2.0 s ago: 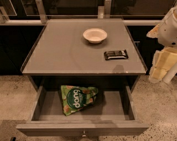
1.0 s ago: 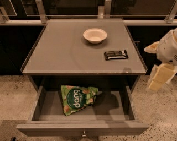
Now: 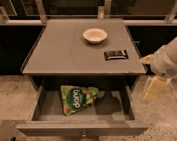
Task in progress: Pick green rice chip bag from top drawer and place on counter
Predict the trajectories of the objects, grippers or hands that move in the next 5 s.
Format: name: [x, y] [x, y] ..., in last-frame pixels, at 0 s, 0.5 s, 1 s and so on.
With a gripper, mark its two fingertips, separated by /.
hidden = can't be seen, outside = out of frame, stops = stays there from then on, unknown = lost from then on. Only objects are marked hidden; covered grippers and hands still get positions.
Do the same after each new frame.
robot gripper: [140, 61]/[144, 102] [131, 76]/[131, 121] [130, 82]/[127, 128] [129, 84]/[124, 128] [122, 86]/[115, 124] [112, 85]/[105, 121] [104, 85]/[97, 119] [103, 85]/[96, 119] [100, 84]/[94, 118] [95, 84]/[89, 117] [91, 83]/[85, 115]

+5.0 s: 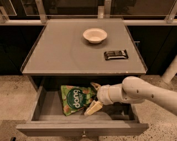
green rice chip bag: [78, 99] [78, 99] [78, 99] [78, 100] [78, 99] [79, 98] [83, 98] [87, 95] [91, 91] [95, 86] [96, 76]
robot gripper: [91, 83]/[85, 115] [87, 81]/[82, 111] [84, 83]/[79, 108] [82, 86]/[79, 104] [81, 89]/[79, 101] [82, 90]/[80, 100] [87, 91]/[84, 100] [90, 87]/[87, 96] [93, 80]/[91, 89] [93, 71]/[91, 77] [95, 62]/[94, 68]

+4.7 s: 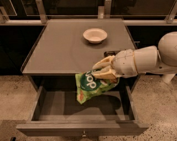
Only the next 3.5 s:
green rice chip bag: [95, 83] [97, 72] [92, 65] [81, 61] [72, 57] [69, 55] stops
robot gripper: [93, 68]/[91, 74] [96, 60]/[95, 65] [92, 54]/[91, 58] [81, 49]/[80, 52] [71, 45]/[71, 48] [67, 43]/[68, 48] [66, 40]/[69, 51] [66, 39]/[69, 53]

